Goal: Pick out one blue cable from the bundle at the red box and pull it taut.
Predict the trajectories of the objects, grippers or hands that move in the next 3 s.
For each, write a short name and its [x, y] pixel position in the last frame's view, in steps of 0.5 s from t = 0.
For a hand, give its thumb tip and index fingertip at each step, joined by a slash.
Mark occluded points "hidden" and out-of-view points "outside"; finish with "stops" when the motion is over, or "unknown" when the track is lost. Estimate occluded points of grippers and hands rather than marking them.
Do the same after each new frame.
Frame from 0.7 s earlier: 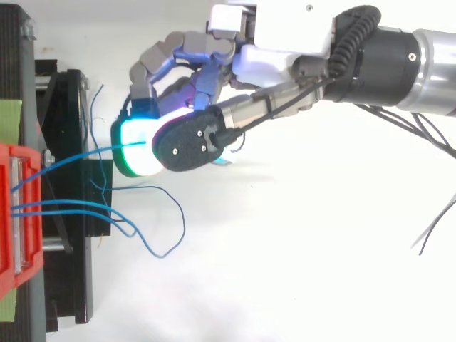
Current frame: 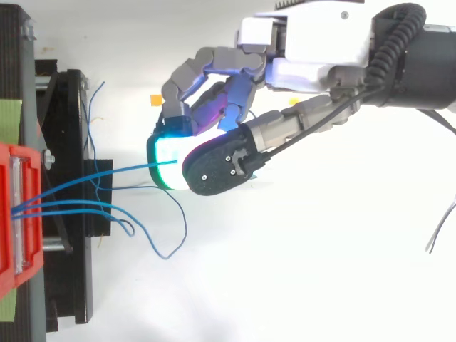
blue cable: [97, 175] [131, 173] [134, 187] [134, 195] stops
blue cable: [120, 214] [102, 202] [95, 207] stops
blue cable: [85, 190] [85, 177] stops
robot hand: [187, 171]/[174, 184] [262, 155]/[239, 165] [266, 180]/[243, 187] [264, 192]/[242, 192] stops

